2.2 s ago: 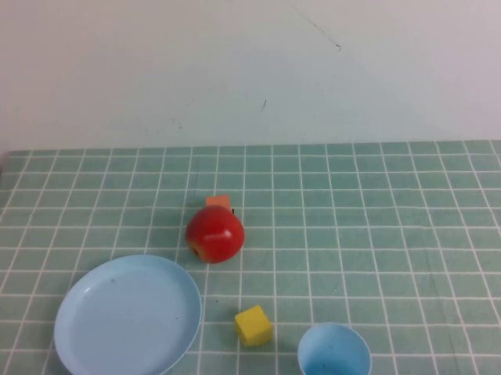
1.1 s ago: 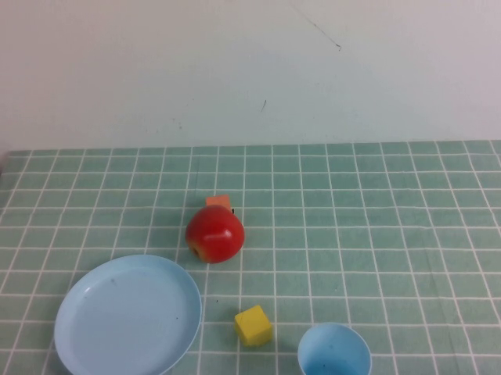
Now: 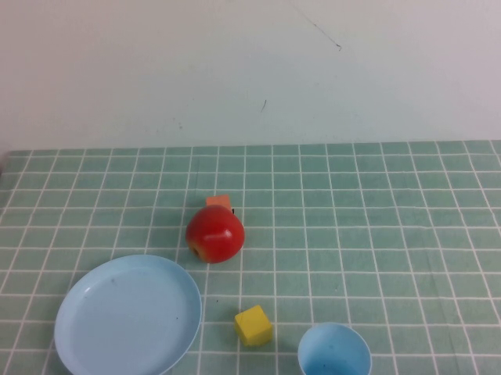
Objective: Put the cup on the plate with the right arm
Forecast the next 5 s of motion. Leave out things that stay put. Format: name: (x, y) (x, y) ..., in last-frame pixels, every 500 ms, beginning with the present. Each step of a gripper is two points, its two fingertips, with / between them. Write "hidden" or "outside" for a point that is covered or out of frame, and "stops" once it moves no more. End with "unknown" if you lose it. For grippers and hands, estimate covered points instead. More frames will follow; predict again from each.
light blue cup: (334, 356) (334, 356) (334, 356) (334, 356) (334, 356) (334, 356) (334, 356) (334, 356) (339, 352) (298, 334) (227, 309)
robot's right gripper: outside outside outside outside outside (433, 264)/(434, 263) (353, 311)/(359, 282) (348, 334)/(351, 304) (330, 348)/(332, 318) (325, 319)/(325, 316) (257, 212)/(257, 209)

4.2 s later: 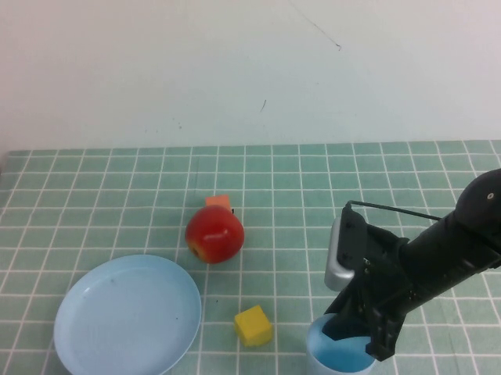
light blue cup: (341, 348) (270, 324) (198, 299) (151, 284) (155, 292) (148, 291) stops
robot's right gripper: (331, 333)/(332, 320) (302, 279)/(302, 277) (212, 238)/(213, 236) (150, 255)/(151, 253) (164, 272)/(166, 265) (121, 237)/(129, 213) (279, 199)/(279, 196) (449, 153)/(449, 153) outside outside outside

